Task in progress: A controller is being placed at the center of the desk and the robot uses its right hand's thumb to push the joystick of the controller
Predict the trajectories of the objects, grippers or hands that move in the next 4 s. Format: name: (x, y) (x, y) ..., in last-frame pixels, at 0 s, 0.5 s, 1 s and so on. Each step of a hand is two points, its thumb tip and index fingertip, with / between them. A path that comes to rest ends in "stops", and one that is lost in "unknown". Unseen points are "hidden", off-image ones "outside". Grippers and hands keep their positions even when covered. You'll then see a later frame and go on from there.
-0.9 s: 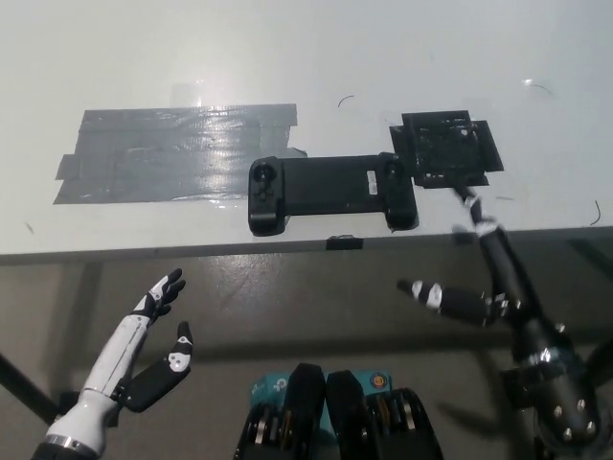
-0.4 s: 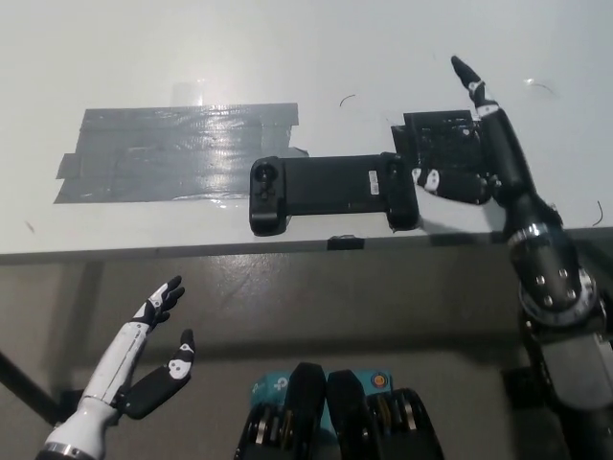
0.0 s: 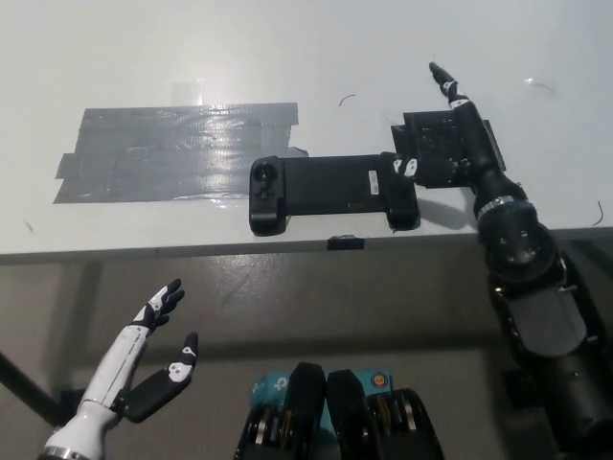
left robot hand: (193, 333)/(179, 279) (193, 333)/(179, 280) (193, 333)/(179, 279) (193, 330)/(180, 277) (195, 329)/(180, 275) (195, 329)/(180, 275) (203, 331)/(184, 282) (179, 325)/(177, 284) (159, 320)/(171, 280)
right robot hand: (381, 163)/(431, 63) (376, 171)/(425, 79) (375, 170)/(427, 87) (387, 162)/(443, 83) (395, 156)/(451, 73) (408, 115)/(479, 27) (423, 184)/(502, 76) (399, 323)/(469, 217) (372, 380)/(431, 283)

